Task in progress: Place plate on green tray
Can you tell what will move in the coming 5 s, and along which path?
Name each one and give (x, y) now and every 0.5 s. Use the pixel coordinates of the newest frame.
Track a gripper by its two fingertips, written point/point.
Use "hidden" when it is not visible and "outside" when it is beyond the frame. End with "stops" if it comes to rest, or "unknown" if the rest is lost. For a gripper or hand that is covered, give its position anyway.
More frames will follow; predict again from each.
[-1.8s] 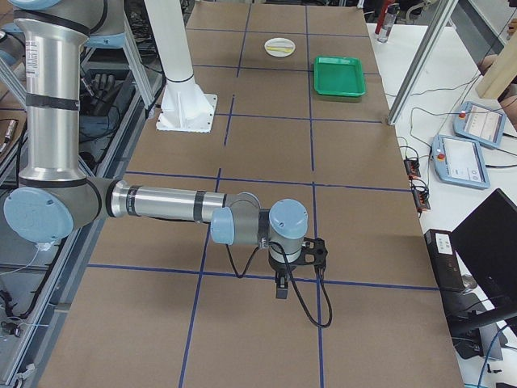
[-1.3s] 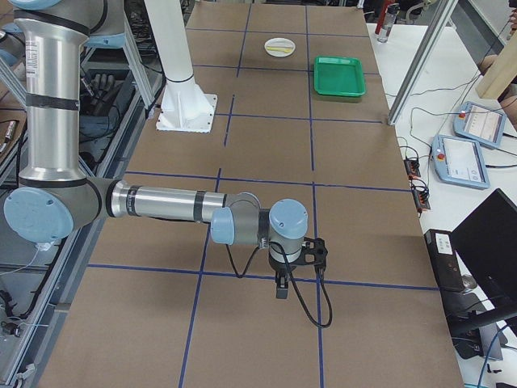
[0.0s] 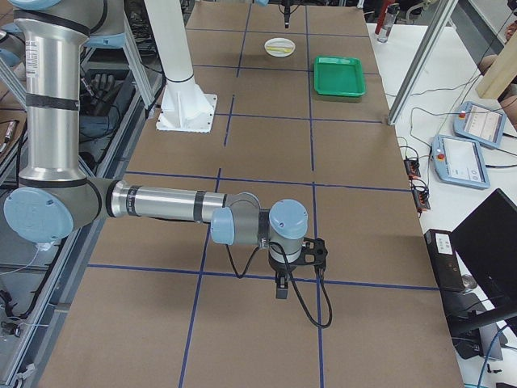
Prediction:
white plate with yellow utensils: (279, 47) (279, 47) (279, 47) (279, 47) (279, 47) (279, 47) (279, 46) (277, 43) (283, 40) (298, 40) (312, 49)
robot's left gripper: (285, 26)/(285, 32) (282, 35)/(282, 42) (281, 39)/(280, 45) (280, 41)/(280, 45) (280, 41)/(279, 46) (279, 42)/(279, 46) (279, 45)/(278, 45) (277, 42)/(276, 42) (277, 35)/(277, 35) (291, 37)/(291, 37) (310, 44)/(310, 44)

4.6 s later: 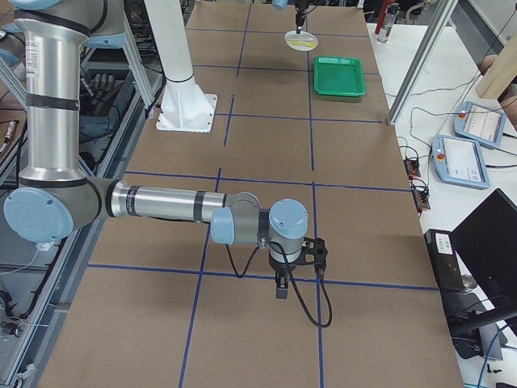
white plate with yellow utensils: (301, 40) (315, 52) (330, 63) (337, 70) (336, 73) stops
robot's left gripper: (295, 38)/(295, 38) (314, 47)/(314, 47) (323, 60)/(323, 60) (324, 68)/(324, 68) (322, 67)/(325, 68) (320, 61)/(329, 63) (319, 47)/(327, 48) (316, 28)/(319, 30) (318, 7)/(316, 13) outside/(310, 4) outside

